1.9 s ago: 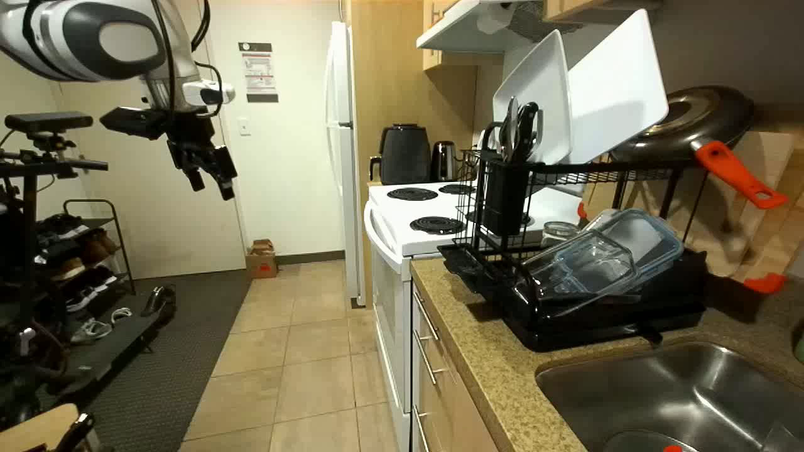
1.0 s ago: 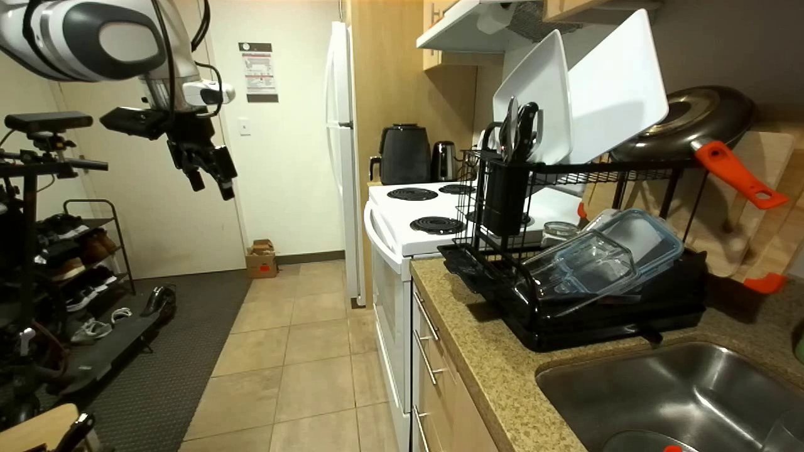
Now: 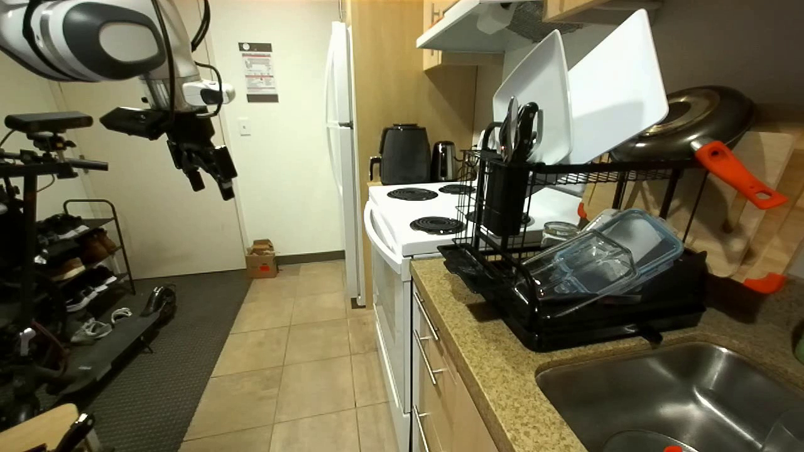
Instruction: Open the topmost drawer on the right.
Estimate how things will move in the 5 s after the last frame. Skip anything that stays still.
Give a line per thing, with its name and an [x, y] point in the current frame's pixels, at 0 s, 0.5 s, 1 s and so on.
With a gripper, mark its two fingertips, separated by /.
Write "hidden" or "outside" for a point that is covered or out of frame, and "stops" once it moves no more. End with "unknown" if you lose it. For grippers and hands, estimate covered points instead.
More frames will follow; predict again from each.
gripper: [229, 199]/[202, 191] [229, 199]/[202, 191] [234, 215]/[207, 208] [270, 247]/[242, 245] [334, 254]/[302, 263] [358, 265]/[327, 283] [385, 274]/[359, 300] [396, 282]/[378, 313] [397, 288]/[387, 320] [411, 290]/[402, 321] [412, 295]/[405, 327]

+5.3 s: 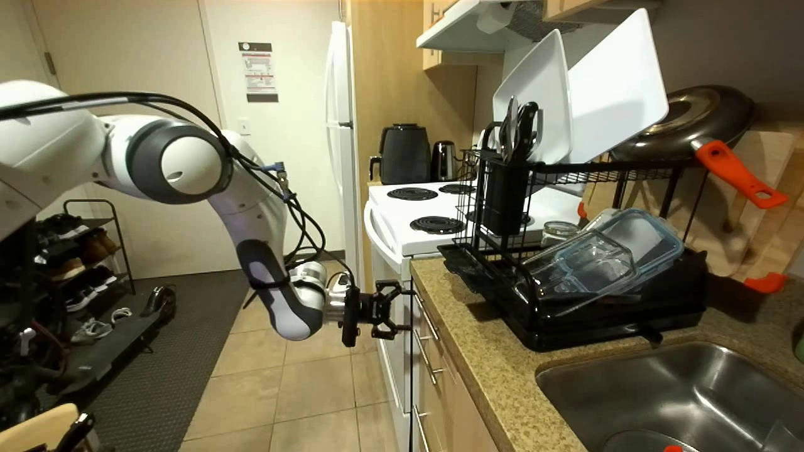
wood-front drawer with metal handle: [432, 324] [432, 324] [432, 324] [432, 324] [432, 324] [432, 324] [432, 324] [428, 326] [415, 331] [406, 333] [398, 335]
gripper: [415, 294]/[412, 326] [420, 298]/[419, 328] [421, 304]/[419, 331] [426, 296]/[424, 323] [430, 300]/[429, 321] [434, 308]/[433, 316] [433, 308]/[433, 313] [420, 309]/[420, 314] [392, 312]/[392, 318] [355, 315]/[353, 335] [333, 298]/[318, 323]

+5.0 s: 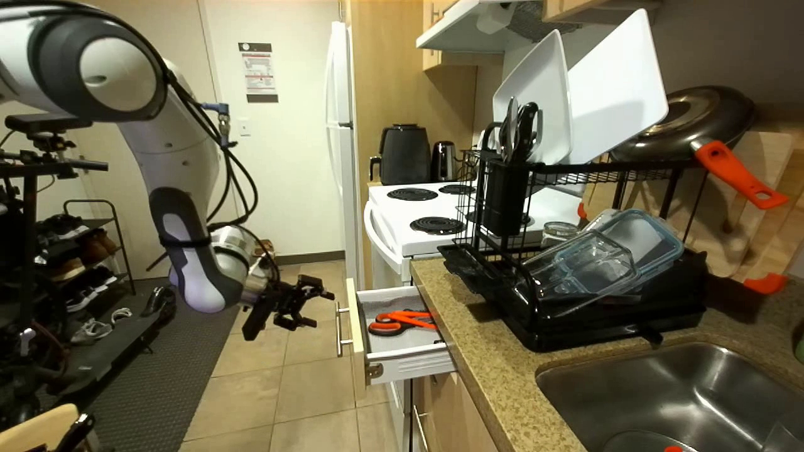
wood-front drawer with metal handle: [398, 335] [398, 335] [398, 335] [398, 335] [398, 335] [398, 335] [398, 335] [398, 335] [394, 336] [387, 337] [379, 338]
gripper: [333, 298]/[318, 323] [327, 267]/[301, 285] [354, 271]/[323, 280] [357, 250]/[325, 253] [359, 264]/[324, 267] [372, 295]/[335, 297] [366, 312]/[328, 315] [361, 316]/[324, 320] [354, 322]/[316, 325] [318, 317]/[281, 320] [336, 277]/[301, 286]

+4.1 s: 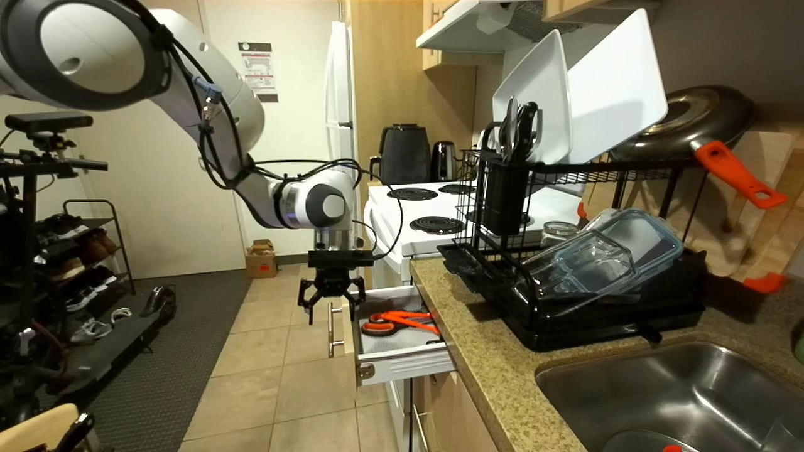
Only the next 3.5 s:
wood-front drawer with metal handle: [393, 336] [386, 337] [378, 338] stops
gripper: [351, 322]/[313, 325] [317, 315]/[280, 318] [338, 269]/[304, 279] [323, 233]/[290, 244] [290, 223]/[256, 231] [261, 225]/[233, 229] [206, 250]/[191, 251] [159, 276]/[158, 271]

